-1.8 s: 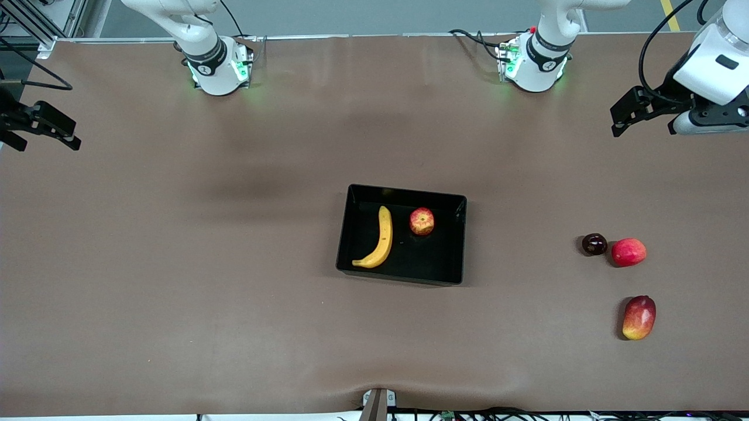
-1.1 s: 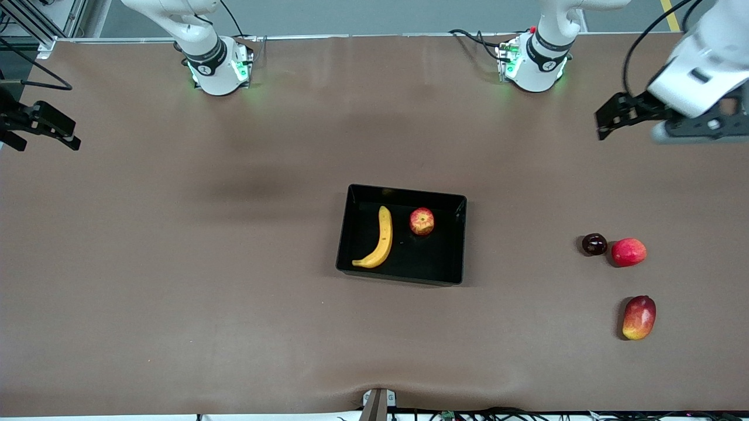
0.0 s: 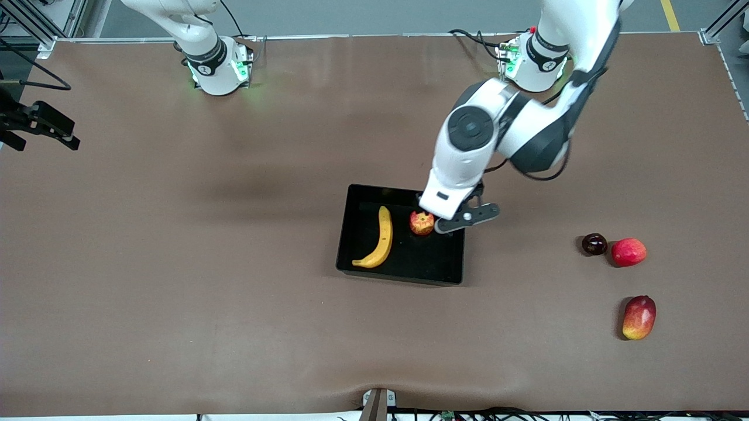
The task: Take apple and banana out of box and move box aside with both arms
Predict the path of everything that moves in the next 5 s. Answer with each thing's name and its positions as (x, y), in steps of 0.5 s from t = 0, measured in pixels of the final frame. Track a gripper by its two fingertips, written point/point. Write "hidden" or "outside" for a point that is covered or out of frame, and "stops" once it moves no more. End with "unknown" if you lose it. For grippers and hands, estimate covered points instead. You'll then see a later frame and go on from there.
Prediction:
red-yellow apple: (421, 221) (421, 221) (422, 221) (452, 238) (482, 255) (512, 271) (543, 279) (565, 285) stops
robot's left gripper: (426, 212)/(461, 201) (406, 221)/(437, 210) (406, 224)/(434, 214) (410, 228)/(431, 221) (430, 240)/(454, 233) (517, 273)/(544, 269) (553, 288)/(577, 286) (557, 287)/(581, 284) (557, 286)/(582, 283) (546, 287)/(582, 284) (468, 256)/(506, 259)

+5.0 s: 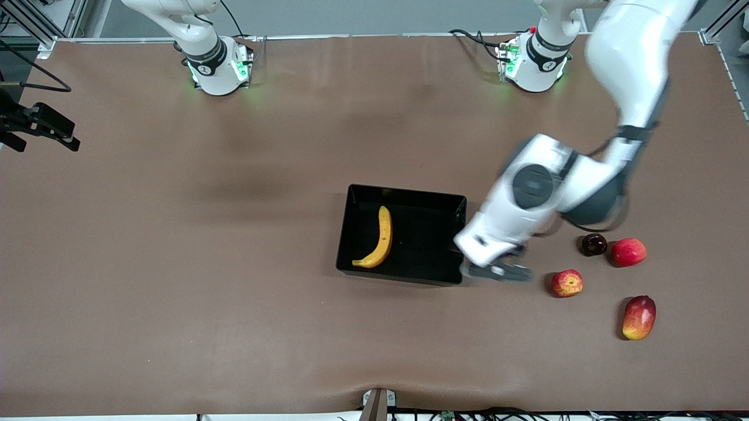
yellow banana: (378, 241) (378, 241) (378, 241) (373, 241) (368, 241) (372, 243) (394, 251) (483, 295) (570, 310) (621, 319) (610, 320)
black rectangular box: (401, 234) (401, 234) (401, 234) (401, 234) (398, 234) (397, 234) (397, 234) (397, 234) (397, 234) (397, 234) (381, 235)
robot's left gripper: (461, 253)/(498, 257) (380, 227)/(413, 233) (367, 223)/(397, 229) (370, 224)/(390, 228) (375, 227)/(382, 228) (382, 229)/(382, 229) (403, 230)/(403, 230) (487, 268)/(487, 268) (611, 293)/(611, 293) (634, 299)/(634, 299) (614, 299)/(614, 299)
robot's right gripper: (26, 148)/(76, 147) (27, 149)/(76, 148) (29, 150)/(78, 150) (35, 161)/(82, 161) (38, 170)/(84, 170) (49, 182)/(94, 179) (109, 185)/(147, 186) (203, 208)/(240, 213) (281, 223)/(315, 227) (330, 222)/(351, 226) (338, 229)/(340, 229)

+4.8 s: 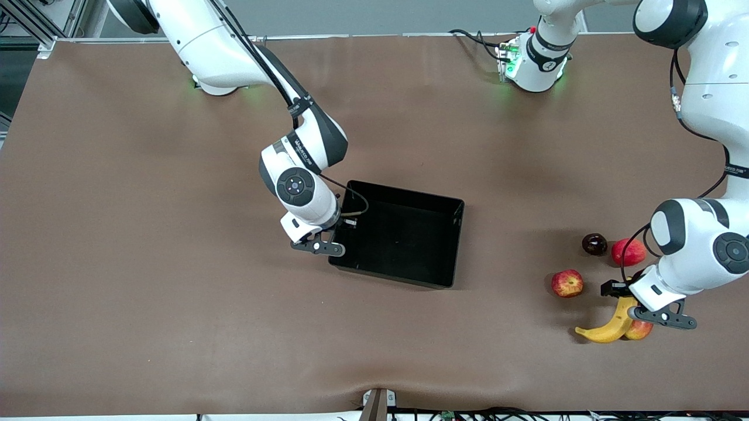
black rectangular box: (397, 234) (353, 238) (310, 242) (241, 243) (183, 234) (164, 228) stops
robot's left gripper: (619, 300)/(619, 300) (604, 297)/(612, 298) (600, 300)/(627, 303) (607, 296)/(644, 299) (646, 276)/(692, 279) (661, 240)/(714, 244) (662, 192)/(719, 195) (650, 157)/(706, 159) (644, 150)/(698, 152) stops
robot's right gripper: (337, 228)/(342, 228) (327, 234)/(329, 235) (253, 241)/(255, 241) (178, 246)/(180, 246) (111, 234)/(112, 234) (105, 231)/(106, 231) (108, 231)/(114, 231) (60, 249)/(88, 244) (4, 259)/(50, 245) (33, 212)/(82, 202) (24, 141)/(76, 134)

